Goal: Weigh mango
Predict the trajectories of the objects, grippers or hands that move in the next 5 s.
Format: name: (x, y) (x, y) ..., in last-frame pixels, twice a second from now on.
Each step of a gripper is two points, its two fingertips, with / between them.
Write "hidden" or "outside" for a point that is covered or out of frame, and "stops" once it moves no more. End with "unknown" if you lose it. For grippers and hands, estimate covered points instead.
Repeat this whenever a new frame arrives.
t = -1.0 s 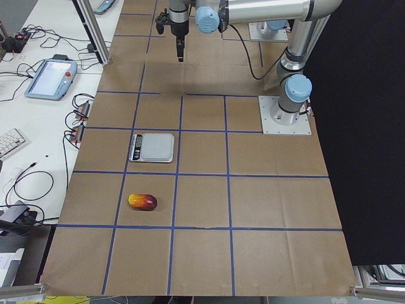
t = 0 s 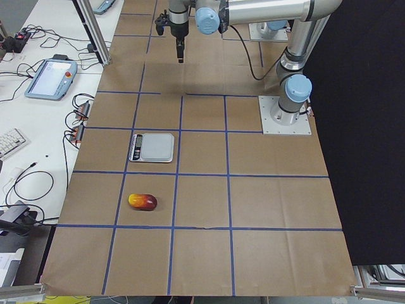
red and yellow mango: (142, 202) (142, 202) (142, 202) (142, 202) (142, 202) (142, 202) (142, 202) (142, 201) (145, 188) (150, 164) (155, 141)
black two-finger gripper: (181, 63)/(182, 54) (180, 66)/(180, 57) (172, 92)/(173, 82) (158, 147)/(159, 134) (145, 202)/(146, 186) (142, 215)/(144, 198) (141, 216)/(143, 200) (140, 214)/(142, 200) (142, 200)/(144, 187) (146, 174)/(148, 162) (149, 150)/(151, 139)

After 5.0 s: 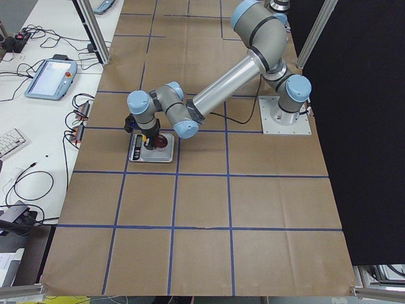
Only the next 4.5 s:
black two-finger gripper: (149, 149)/(151, 139) (149, 151)/(150, 140) (148, 150)/(150, 139) (149, 143)/(150, 132) (151, 124)/(153, 113) (161, 100)/(162, 90) (170, 76)/(171, 67) (177, 61)/(177, 53) stops

